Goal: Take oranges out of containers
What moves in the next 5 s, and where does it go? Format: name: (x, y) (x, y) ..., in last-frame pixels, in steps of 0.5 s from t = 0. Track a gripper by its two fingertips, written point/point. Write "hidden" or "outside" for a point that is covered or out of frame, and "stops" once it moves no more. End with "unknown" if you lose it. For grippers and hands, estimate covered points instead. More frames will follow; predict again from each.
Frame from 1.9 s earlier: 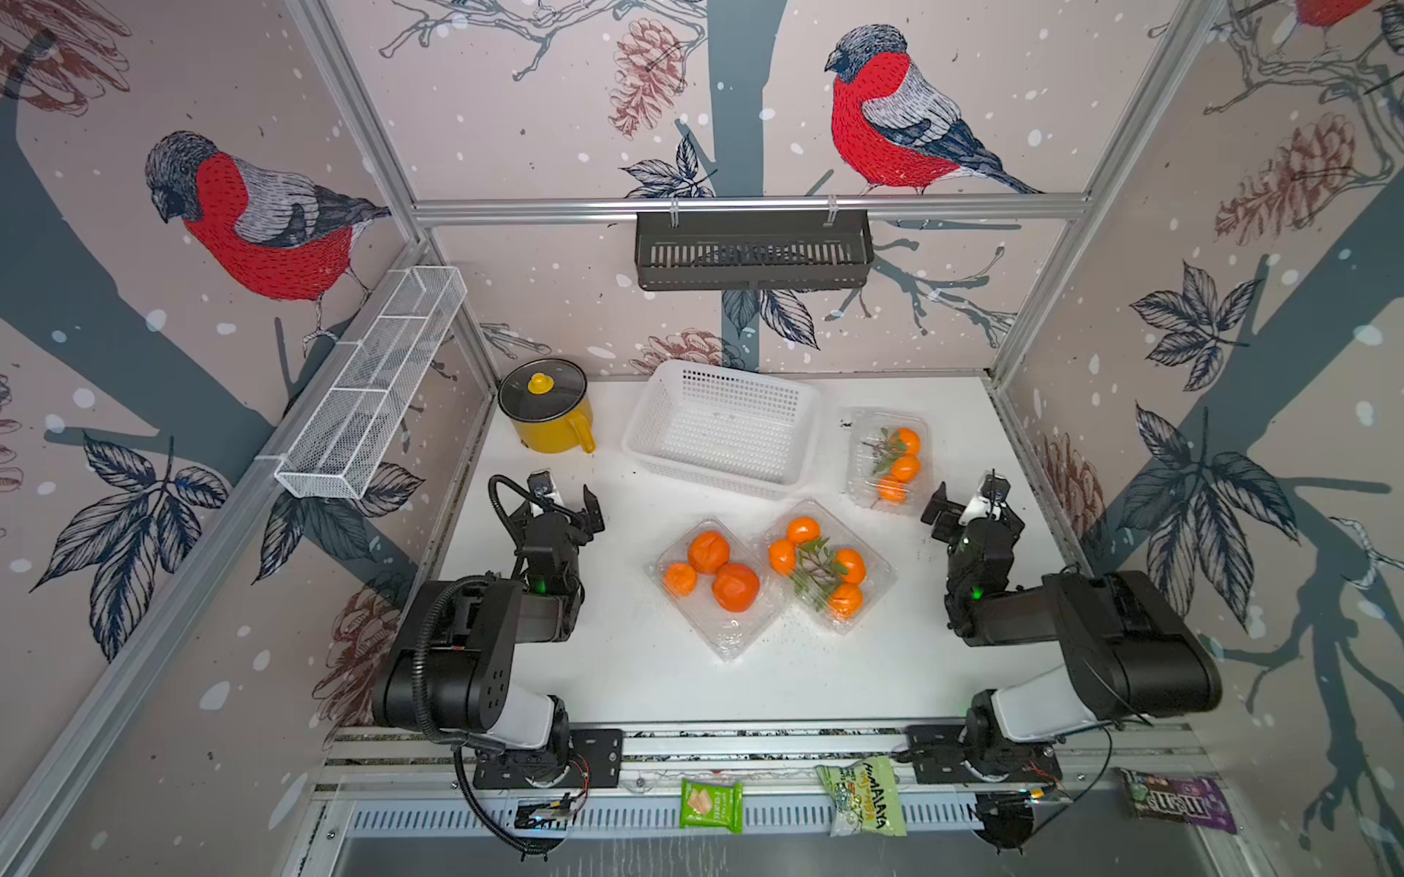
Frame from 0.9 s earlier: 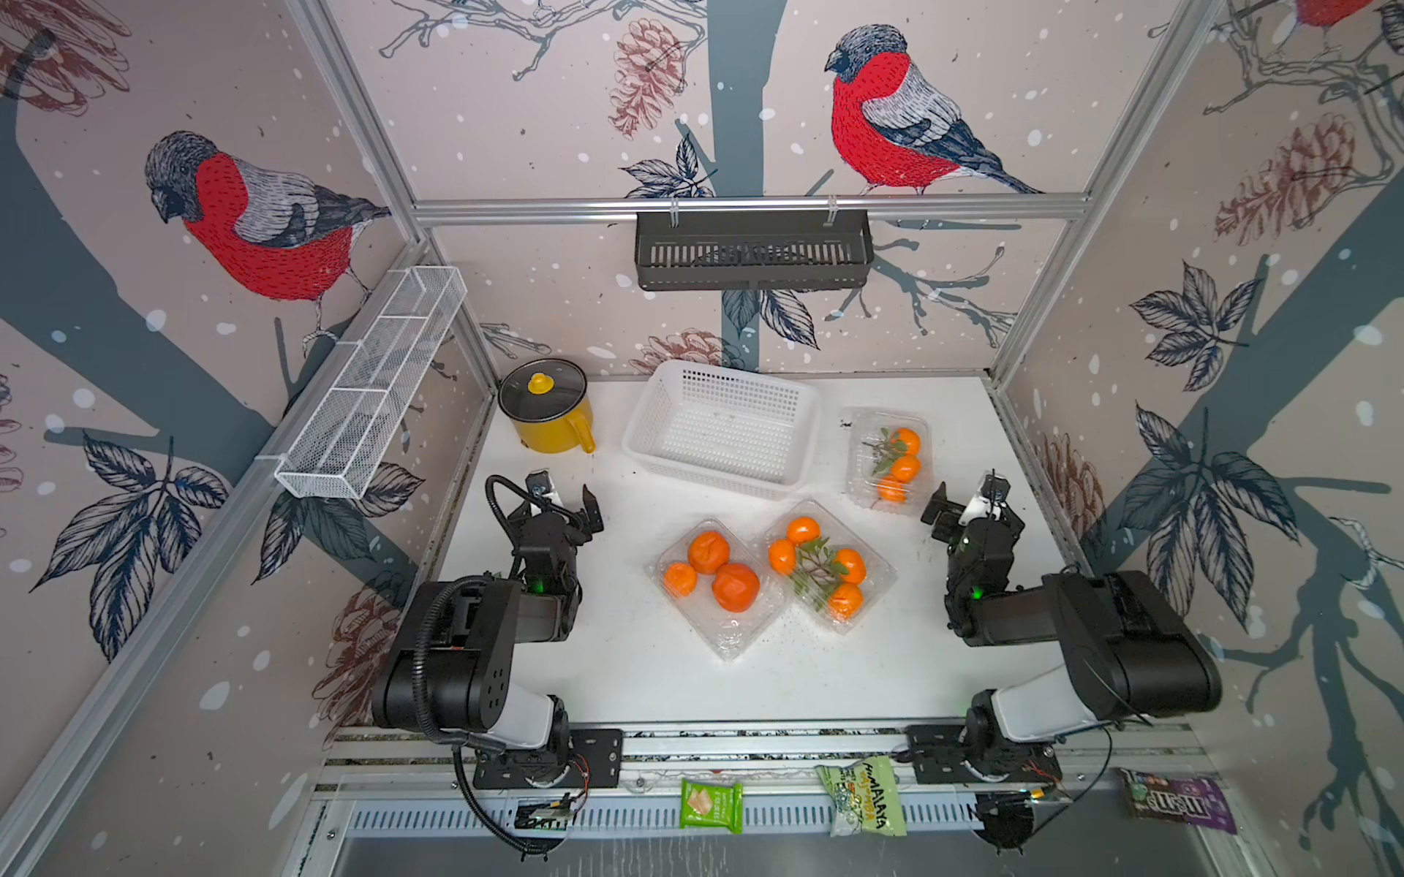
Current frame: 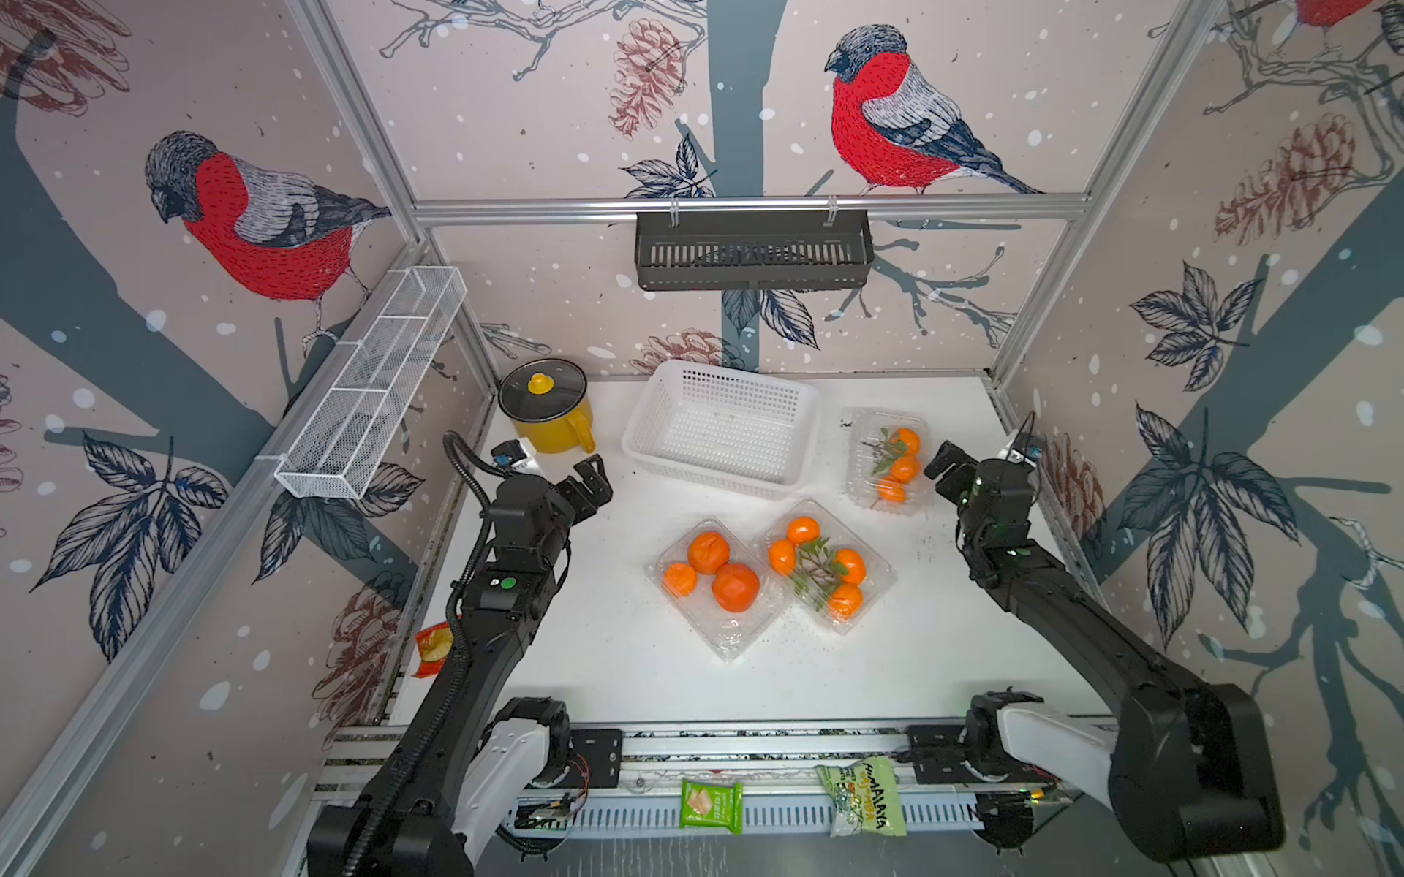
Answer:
clear container of four leafy oranges: (825, 566) (825, 566) (825, 566) (825, 566) (825, 566) (825, 566) (825, 566) (825, 567) (835, 563) (852, 555) (853, 555)
robot's left gripper: (552, 483)/(598, 458) (633, 467)/(674, 447) (630, 486)/(665, 458) (644, 488)/(682, 466) (646, 496)/(685, 476) (651, 510)/(692, 492) (660, 513)/(702, 498) (656, 535)/(698, 518) (654, 546)/(695, 528) (663, 534)/(703, 516) (666, 538)/(705, 519)
robot's right gripper: (945, 444)/(993, 476) (816, 452)/(861, 462) (789, 447)/(808, 449) (813, 418)/(823, 418) (801, 411)/(835, 406) (813, 447)/(864, 448) (798, 473)/(849, 472) (769, 546)/(822, 524) (809, 518)/(864, 502) (756, 569)/(811, 552) (748, 589)/(800, 601)

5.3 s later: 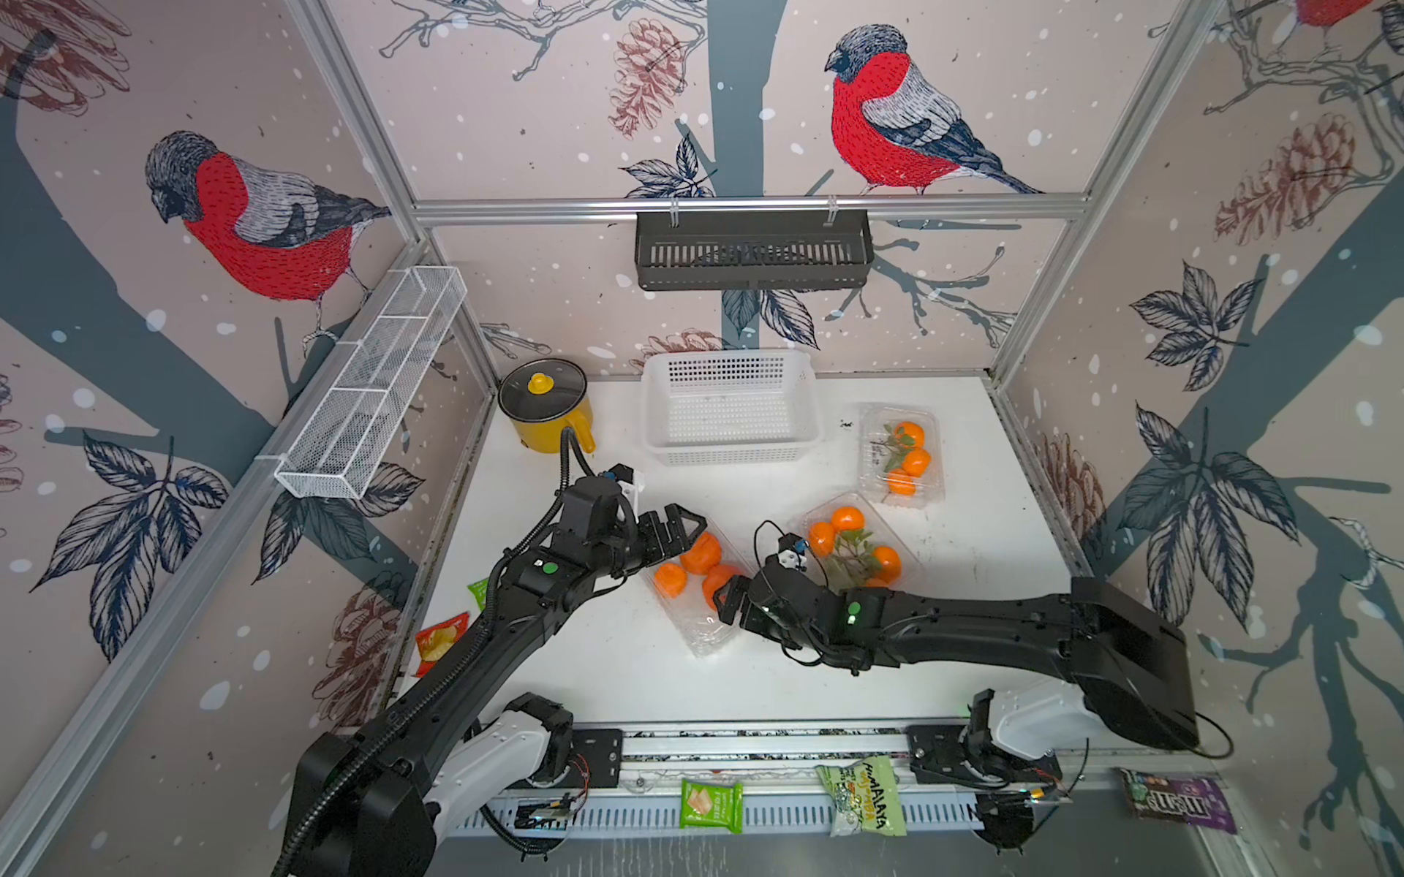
clear container of three leafless oranges: (706, 585) (634, 533) stops
clear container of four leafy oranges: (853, 555) (853, 555) (853, 555) (849, 553) (825, 536) (792, 515) (774, 506) stops
robot's left gripper: (665, 541)/(704, 523) (621, 508)/(659, 485) (703, 493)/(745, 480) (748, 495)/(791, 487) (722, 512)/(761, 495) (724, 512)/(761, 495) (733, 479)/(773, 463) (739, 480)/(778, 465) (721, 472)/(762, 457) (712, 487)/(751, 469) (717, 490)/(755, 472)
robot's right gripper: (717, 594)/(764, 613) (670, 514)/(712, 536) (814, 500)/(865, 520) (906, 548)/(951, 583) (856, 521)/(894, 552) (802, 463)/(843, 480) (818, 485)/(860, 497) (804, 501)/(836, 514) (800, 506)/(827, 518) stops

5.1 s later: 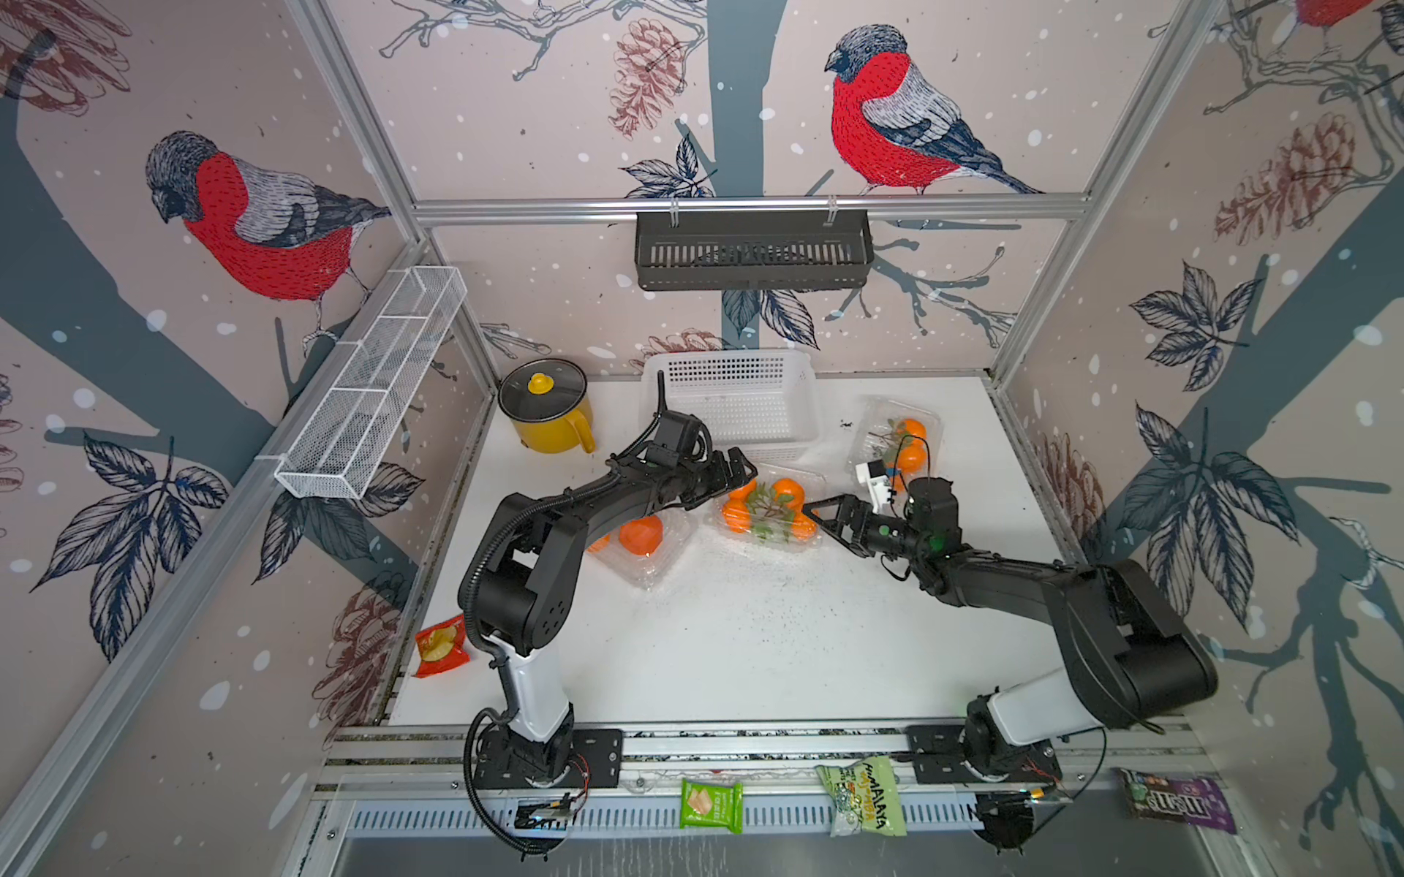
robot's left gripper: (718, 491)/(757, 473) (726, 498)/(765, 480) (728, 493)/(767, 474) (726, 504)/(760, 483) (764, 528)/(789, 507) (769, 541)/(791, 519) (764, 559)/(777, 545) (772, 559)/(780, 546) (771, 565)/(777, 553) (773, 558)/(779, 548) (773, 550)/(778, 542)

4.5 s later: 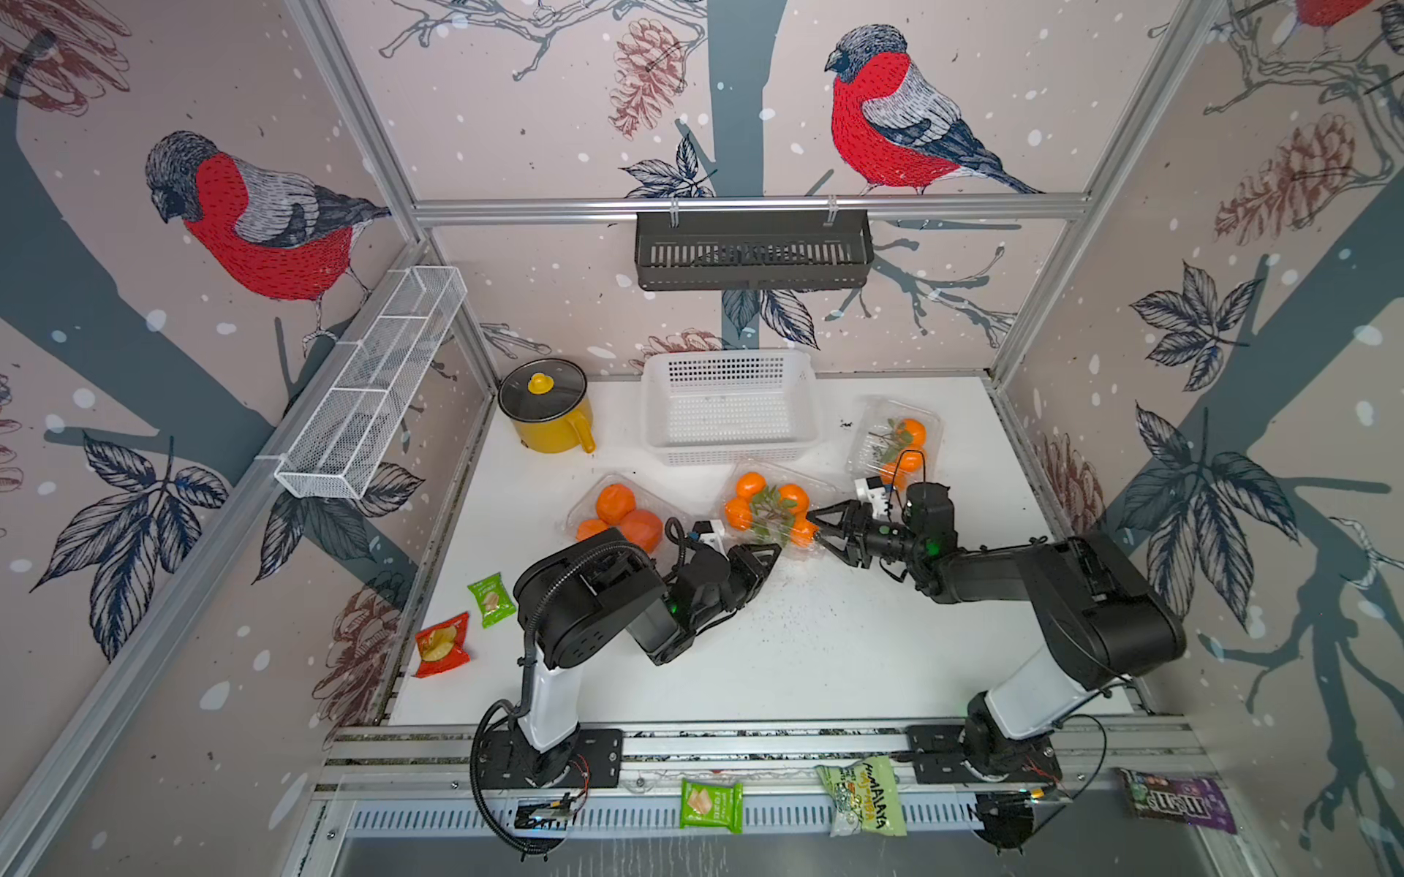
robot's left gripper: (773, 558)/(779, 548) (773, 550)/(778, 542) (775, 544)/(779, 537) (780, 541)/(782, 538) (784, 546)/(787, 542) (794, 526)/(805, 514) (743, 514)/(770, 485) (746, 539)/(761, 515) (752, 536)/(759, 520) (750, 525)/(755, 516) (752, 522)/(755, 515)

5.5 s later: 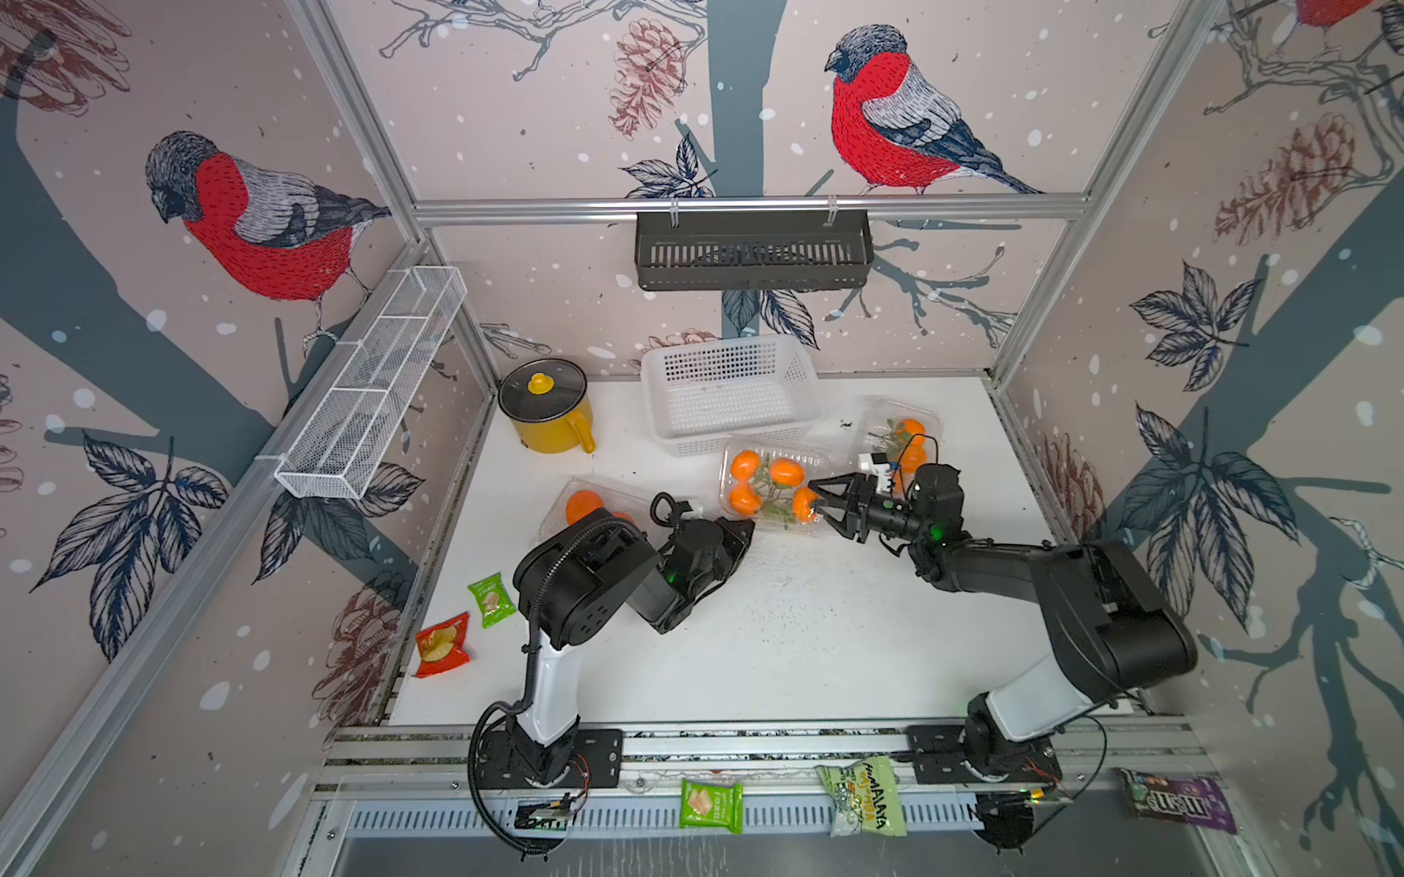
clear container of four leafy oranges: (772, 487) (775, 490) (794, 496) (805, 499) (809, 498) (804, 496) (796, 492) (789, 489) (778, 490) (769, 491) (780, 490)
robot's left gripper: (750, 527)/(752, 522) (750, 524)/(753, 518) (756, 514)/(760, 509) (754, 503)/(769, 484) (755, 506)/(787, 483) (772, 516)/(805, 498) (768, 511)/(801, 492) (759, 518)/(793, 500) (753, 520)/(786, 500) (714, 446)/(753, 425) (715, 455)/(751, 434)
robot's right gripper: (810, 485)/(810, 503) (806, 470)/(804, 489) (815, 512)/(832, 531) (833, 518)/(866, 535) (853, 525)/(882, 545) (863, 543)/(879, 565) (853, 532)/(866, 551) (839, 523)/(849, 542) (824, 515)/(833, 533) (812, 530)/(823, 549) (791, 504)/(806, 526)

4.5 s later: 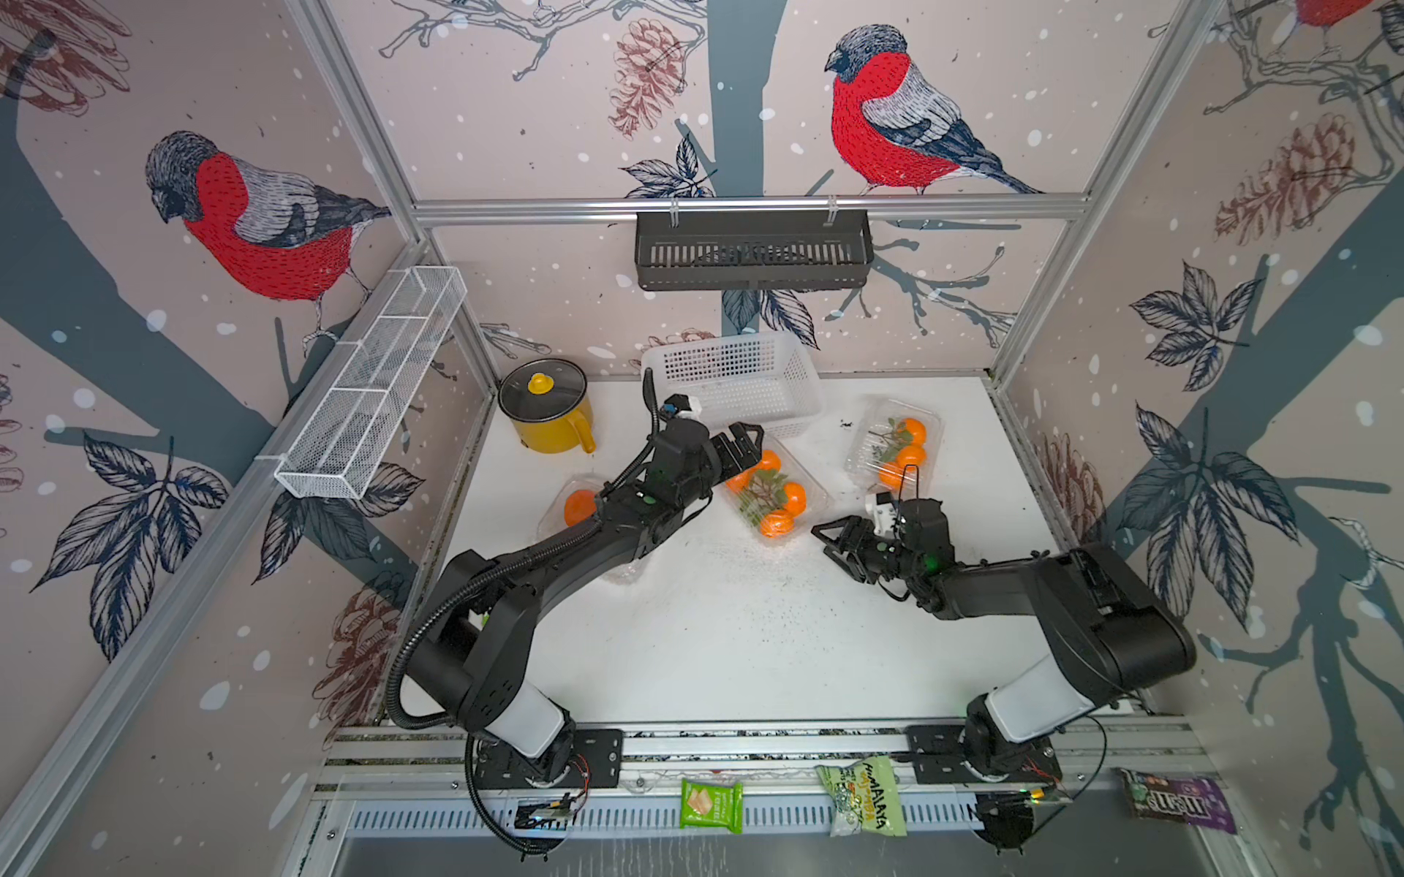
clear container of four leafy oranges: (768, 491) (780, 490) (791, 489) stops
robot's left gripper: (721, 451)/(759, 430) (714, 454)/(749, 433) (743, 472)/(779, 454) (733, 484)/(770, 465) (724, 516)/(742, 502) (737, 506)/(746, 498) stops
robot's right gripper: (813, 530)/(824, 549) (790, 507)/(805, 528) (819, 482)/(840, 502) (836, 487)/(864, 513) (835, 512)/(860, 535) (851, 518)/(868, 537) (828, 535)/(840, 552) (830, 517)/(835, 535) stops

